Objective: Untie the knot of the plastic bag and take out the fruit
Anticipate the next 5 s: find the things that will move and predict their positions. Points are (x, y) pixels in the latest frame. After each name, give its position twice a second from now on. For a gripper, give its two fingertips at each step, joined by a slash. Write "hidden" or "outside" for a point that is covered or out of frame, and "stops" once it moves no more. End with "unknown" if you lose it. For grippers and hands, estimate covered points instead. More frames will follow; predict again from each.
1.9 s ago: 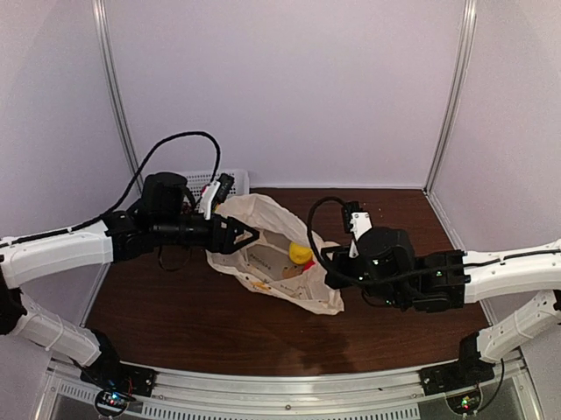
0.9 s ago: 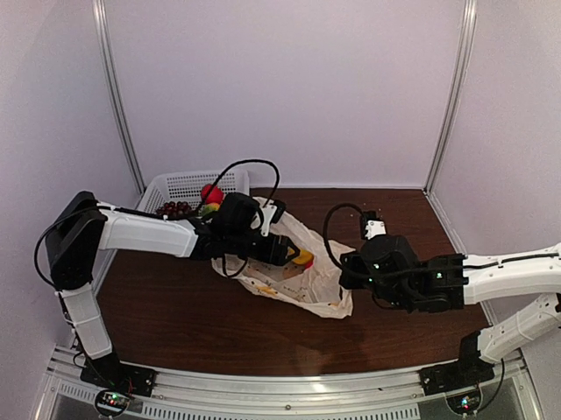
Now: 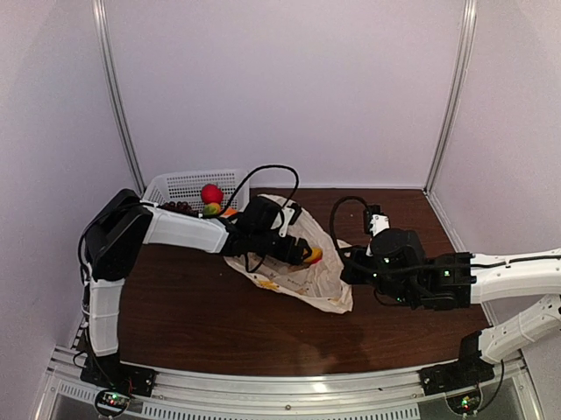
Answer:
cream plastic bag: (295, 256) (298, 252) (301, 250) (302, 249) (308, 246) (309, 248) (307, 247) (299, 243) (296, 259) (299, 259) (302, 262)
yellow apple: (309, 252) (314, 250) (316, 250) (316, 249) (320, 246) (321, 247) (321, 246) (313, 247) (288, 266) stops
red apple: (316, 262) hidden hidden hidden (324, 261) (326, 262) (327, 267) (327, 277) (316, 274) stops
robot's left gripper: (288, 245)/(311, 253) (296, 236)/(320, 246) (309, 238)/(326, 246) (309, 241)/(321, 247) (293, 238)/(304, 244) (283, 234)/(296, 241) (285, 239)/(298, 245) (273, 268)/(286, 274) (283, 247)/(303, 257) (277, 246)/(301, 256) (279, 254)/(304, 264)
robot's right gripper: (342, 252)/(342, 252) (333, 255)/(333, 255) (329, 259)/(329, 259) (329, 258)/(329, 258) (337, 249)/(339, 250) (332, 216)/(370, 217) (307, 230)/(331, 223) (314, 193)/(314, 193) (307, 239)/(307, 239) stops

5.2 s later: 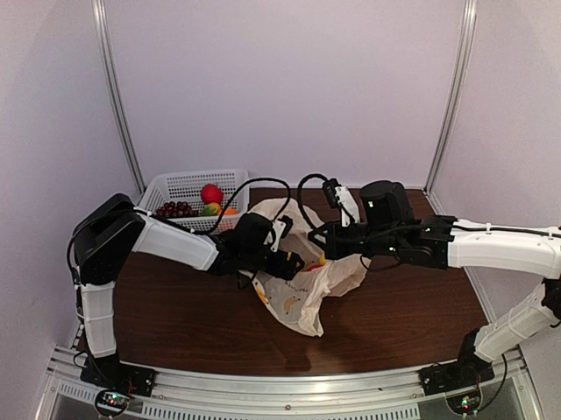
cream plastic bag: (303, 263) (300, 262) (296, 260) (292, 258) (290, 258) (288, 259) (287, 259) (286, 260) (287, 261) (286, 261) (280, 262)
yellow apple: (290, 263) (286, 257) (279, 250) (262, 238) (232, 208) (208, 207) (185, 207) (182, 211) (183, 216) stops
robot's left gripper: (279, 255)/(303, 265) (280, 256)/(300, 264) (273, 240)/(290, 249) (257, 229)/(271, 238) (219, 190)/(237, 192) (187, 187)/(206, 184) (172, 201)/(192, 198) (171, 206)/(191, 203) (169, 206)/(193, 203) (162, 194)/(186, 190) (189, 191)/(208, 195)
robot's right gripper: (309, 237)/(309, 237) (309, 237)/(309, 237) (312, 232)/(312, 232) (311, 230)/(311, 230) (311, 232)/(311, 232) (313, 232)/(313, 232) (311, 234)/(311, 234) (310, 235)/(310, 235) (308, 238)/(308, 238) (308, 237)/(308, 237) (299, 232)/(299, 232)

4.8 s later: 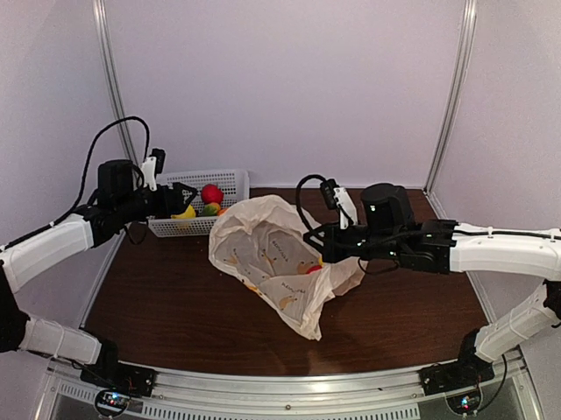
cream plastic bag: (283, 262) (273, 263) (266, 269) (266, 269) (267, 271) (265, 273) (264, 268) (255, 244) (248, 266) (242, 275) (236, 270)
red apple: (316, 275) (306, 279) (301, 282) (301, 282) (301, 282) (301, 282) (299, 283) (287, 281) (267, 278) stops
yellow lemon: (327, 262) hidden hidden (308, 266) (307, 267) (307, 269) hidden hidden (269, 262) stops
robot's left gripper: (174, 192)/(196, 192) (222, 218)/(236, 228) (200, 197)/(228, 208) (210, 214)/(228, 222) (221, 220)/(221, 220) (220, 216)/(220, 216) (216, 212)/(216, 212) (200, 178)/(200, 178) (182, 242)/(184, 242) (175, 219)/(187, 225) (221, 260)/(231, 267)
robot's right gripper: (304, 238)/(304, 238) (288, 235)/(288, 235) (282, 236)/(282, 236) (283, 239)/(283, 239) (290, 239)/(299, 235) (303, 265)/(330, 255) (306, 275)/(306, 275) (310, 170)/(310, 170) (305, 268)/(305, 268) (291, 257)/(291, 257) (285, 241)/(285, 241)

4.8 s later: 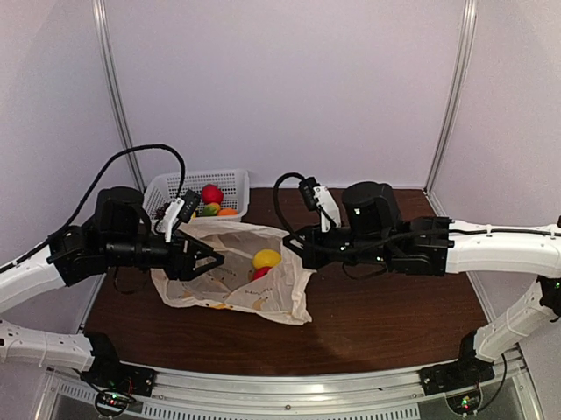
cream plastic bag: (236, 270) (236, 270) (240, 266) (237, 267) (246, 271) (252, 273) (253, 275) (254, 278) (254, 279) (253, 276) (252, 268)
red apple: (264, 277) (264, 277) (263, 276) (264, 276) (265, 275) (266, 275) (266, 276) (266, 279) (266, 280) (263, 276) (252, 271)
yellow lemon: (266, 261) (266, 261) (266, 260) (266, 260) (269, 261) (272, 263) (275, 266) (276, 266) (276, 266) hidden (279, 268)
robot's left gripper: (212, 251)/(223, 259) (233, 271)/(241, 277) (226, 275)/(239, 288) (236, 274)/(247, 283) (250, 266)/(264, 274) (251, 267)/(266, 272) (256, 270)/(274, 277) (261, 274)/(282, 283) (266, 276)/(285, 284) (264, 270)/(281, 278) (245, 257)/(259, 270)
robot's right gripper: (285, 241)/(285, 241) (284, 238)/(284, 238) (290, 232)/(290, 232) (281, 238)/(281, 238) (287, 273)/(287, 273) (281, 270)/(281, 270) (280, 273)/(280, 273) (278, 274)/(278, 274) (278, 274)/(278, 274) (279, 273)/(279, 273) (294, 255)/(294, 255)

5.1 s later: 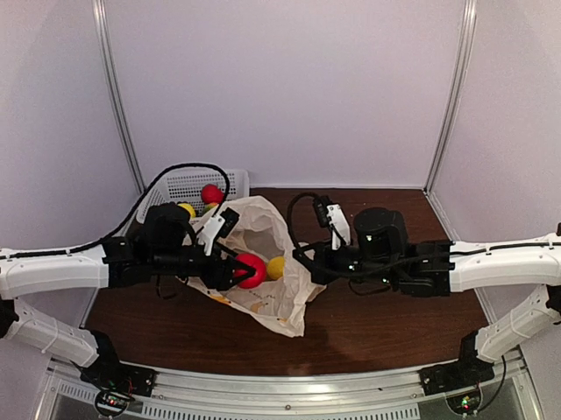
red apple: (249, 270) (230, 244) (187, 188) (165, 199) (160, 203) (162, 209) (157, 214) (157, 214) (157, 214) (157, 214) hidden
robot's left gripper: (239, 258)/(254, 271) (219, 231)/(235, 241) (174, 183)/(191, 182) (152, 196)/(170, 193) (147, 199)/(165, 195) (148, 205)/(169, 200) (146, 205)/(170, 200) (141, 194)/(163, 188) (161, 201)/(182, 196) (210, 226)/(227, 231) (247, 262)/(260, 269)
robot's right gripper: (295, 253)/(295, 253) (295, 254)/(295, 254) (301, 252)/(301, 252) (303, 252)/(303, 252) (303, 252)/(303, 252) (302, 252)/(302, 252) (302, 254)/(302, 254) (301, 254)/(301, 254) (301, 256)/(301, 256) (302, 266)/(302, 266) (301, 266)/(301, 266)

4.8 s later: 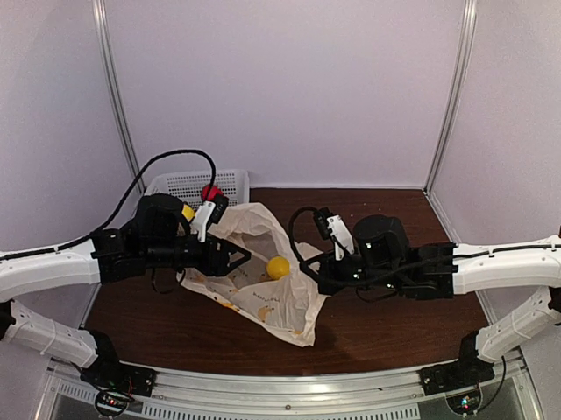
cream plastic bag: (256, 272) (257, 270) (260, 269) (263, 267) (266, 266) (266, 268) (268, 270) (272, 275) (273, 277) (273, 272) (274, 269)
robot's left gripper: (236, 249)/(250, 255) (253, 276)/(265, 282) (264, 281)/(274, 286) (264, 266)/(276, 270) (270, 260)/(288, 265) (271, 263)/(288, 268) (267, 266)/(284, 272) (265, 267)/(282, 274) (259, 280)/(276, 288) (262, 261)/(281, 267) (273, 254)/(288, 259)
robot's right gripper: (302, 266)/(302, 266) (301, 262)/(301, 262) (298, 259)/(298, 259) (293, 259)/(293, 259) (290, 259)/(290, 259) (295, 260)/(305, 257) (286, 232)/(323, 222) (280, 253)/(316, 241) (309, 269)/(326, 264) (313, 273)/(313, 273) (309, 271)/(309, 271)

